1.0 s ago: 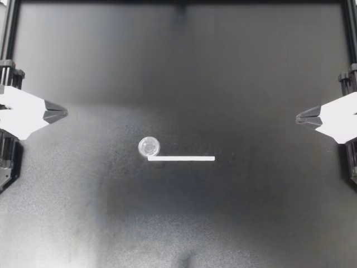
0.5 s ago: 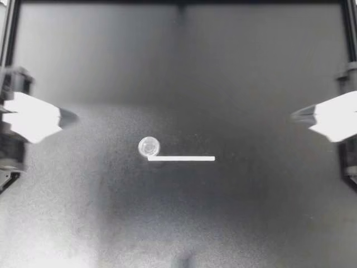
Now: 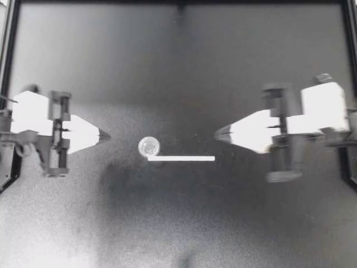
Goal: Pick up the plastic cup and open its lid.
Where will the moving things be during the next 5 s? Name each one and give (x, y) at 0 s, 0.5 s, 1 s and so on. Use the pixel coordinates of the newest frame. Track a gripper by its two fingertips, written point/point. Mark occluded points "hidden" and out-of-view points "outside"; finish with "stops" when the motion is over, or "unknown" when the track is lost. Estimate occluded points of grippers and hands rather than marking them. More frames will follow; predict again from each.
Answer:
clear plastic cup: (149, 147) (149, 147) (149, 147) (149, 147) (149, 148) (150, 149) (151, 150) (150, 149) (151, 146) (168, 125) (182, 118)
clear round plastic lid: (149, 146) (149, 146) (149, 146) (149, 146) (149, 147) (152, 148) (156, 149) (155, 148) (156, 145) (170, 123) (184, 116)
robot's left gripper: (102, 138)/(102, 138) (110, 137)/(109, 158) (127, 138)/(126, 163) (140, 140)/(139, 165) (144, 141)/(143, 165) (146, 142)/(145, 164) (149, 141)/(148, 164) (149, 145)/(149, 161) (152, 143)/(151, 157) (166, 124)/(165, 140) (179, 119)/(177, 135)
robot's right gripper: (223, 133)/(223, 133) (184, 141)/(184, 141) (165, 138)/(165, 138) (155, 144)/(155, 144) (152, 146)/(152, 146) (157, 147)/(157, 147) (158, 148)/(158, 148) (157, 149)/(157, 149) (172, 134)/(172, 134) (207, 137)/(206, 125) (206, 133)/(207, 112)

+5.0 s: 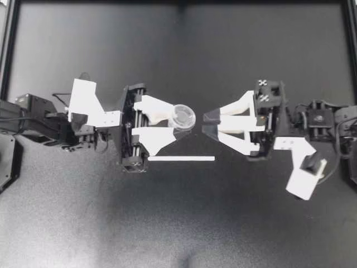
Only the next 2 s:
clear plastic cup: (182, 118) (181, 119) (180, 124) (179, 130) (178, 135)
clear round plastic lid: (184, 116) (183, 116) (178, 115) (174, 114) (170, 113)
robot's left gripper: (179, 119)/(177, 135) (179, 119)/(177, 136) (175, 127)/(173, 143) (176, 133)/(174, 149) (175, 134)/(174, 150)
robot's right gripper: (206, 133)/(207, 112) (197, 129)/(198, 110) (205, 109)/(213, 87) (216, 139)/(219, 108) (225, 143)/(225, 114)

